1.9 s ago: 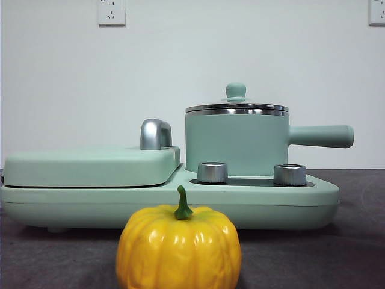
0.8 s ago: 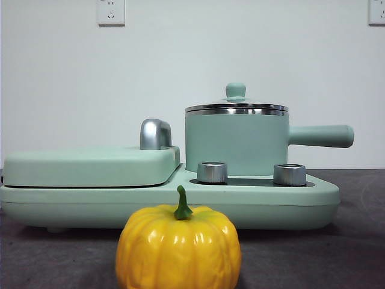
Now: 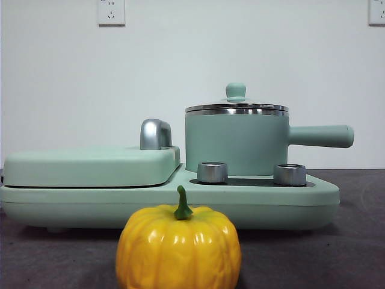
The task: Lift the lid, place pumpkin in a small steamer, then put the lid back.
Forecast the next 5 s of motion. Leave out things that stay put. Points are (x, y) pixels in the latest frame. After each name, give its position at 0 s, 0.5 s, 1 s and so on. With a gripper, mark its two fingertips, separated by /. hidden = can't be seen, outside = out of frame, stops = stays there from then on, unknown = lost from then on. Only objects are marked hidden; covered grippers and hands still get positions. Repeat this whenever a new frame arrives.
left gripper: outside outside outside (44, 18)/(48, 13) (60, 29)/(71, 23) (79, 28)/(98, 17) (142, 48)/(161, 38) (187, 63)/(208, 54) (220, 83)/(243, 76) (230, 94)/(245, 89) (234, 93)/(246, 89)
right gripper: outside outside outside (356, 29)/(360, 31) (344, 34)/(353, 35) (340, 34)/(358, 35) stops

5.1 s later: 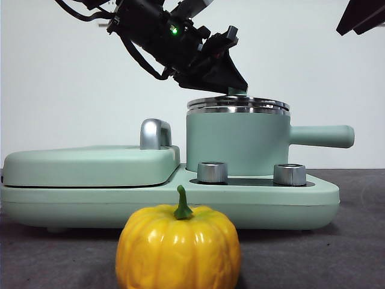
glass lid with green knob: (238, 100) (235, 78) (191, 69) (140, 56) (99, 43) (79, 34) stops
small yellow pumpkin: (179, 249) (179, 249) (179, 249) (179, 249) (179, 249) (179, 249) (179, 249) (180, 250) (207, 162) (260, 53) (284, 26)
left gripper: (235, 93)/(247, 89) (231, 65)/(243, 61) (192, 53)/(202, 50) (144, 39)/(153, 37) (108, 26)/(117, 23) (89, 17)/(98, 13) stops
right gripper: (339, 33)/(357, 33) (339, 33)/(357, 33) (336, 32)/(353, 33) (312, 27)/(327, 30) (255, 63)/(268, 74) (204, 142)/(218, 145) (183, 227)/(201, 214) (185, 263)/(206, 243) (206, 155)/(240, 155) (248, 28)/(292, 53) (268, 4)/(313, 27)

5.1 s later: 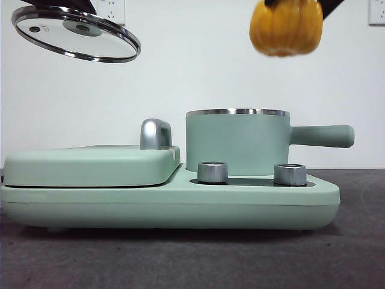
glass lid with green knob: (76, 34) (76, 34) (76, 34) (76, 34) (76, 34) (76, 34) (78, 34) (82, 32) (113, 45) (173, 58) (215, 84)
small yellow pumpkin: (286, 26) (255, 71) (238, 121) hidden hidden hidden hidden hidden hidden hidden hidden
left gripper: (87, 17)/(96, 13) (87, 17)/(96, 13) (87, 17)/(96, 13) (87, 17)/(96, 13) (87, 17)/(96, 13) (87, 17)/(96, 13) (88, 16)/(97, 12) (91, 14)/(100, 10) (120, 27)/(129, 22) (173, 40)/(184, 37) (210, 70)/(223, 66)
right gripper: (269, 5)/(315, 25) (240, 60)/(281, 65) (223, 114)/(259, 115) (220, 142)/(254, 141) (217, 146)/(250, 145) (211, 128)/(247, 129) (234, 86)/(272, 90) (289, 51)/(325, 56) (348, 40)/(384, 46) (379, 39)/(384, 46) (384, 42)/(384, 49)

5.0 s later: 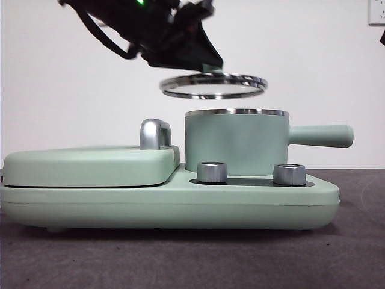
glass lid with green knob: (214, 83) (230, 93) (236, 97) (237, 100) stops
left gripper: (209, 69)/(222, 65) (226, 81)/(239, 76) (232, 86)/(244, 82) (234, 90)/(246, 86) (234, 93)/(246, 89) (234, 95)/(246, 90) (231, 95)/(243, 90) (230, 95)/(242, 90) (230, 95)/(242, 90) (226, 94)/(243, 90) (225, 90)/(244, 86)

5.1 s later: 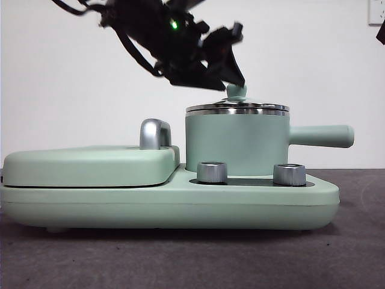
left gripper: (224, 89)/(244, 85) (176, 53)/(196, 43) (108, 53)/(129, 40) (45, 60)/(61, 47) (0, 78)/(4, 68) outside outside outside outside outside outside
right gripper: (381, 41)/(384, 49) (375, 43)/(384, 52) (346, 49)/(372, 61) (302, 54)/(338, 68) (279, 61)/(310, 73) (290, 59)/(295, 63) (289, 58)/(294, 61) (289, 58)/(294, 61) (289, 58)/(294, 61) (289, 58)/(294, 61) (315, 48)/(319, 52)

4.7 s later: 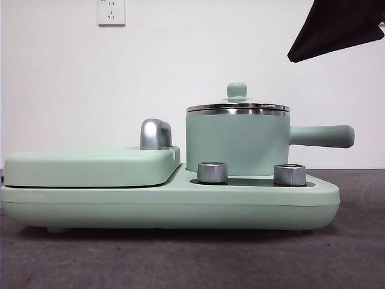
right gripper: (289, 58)/(294, 61) (338, 40)/(341, 43) outside outside outside outside outside outside outside outside outside

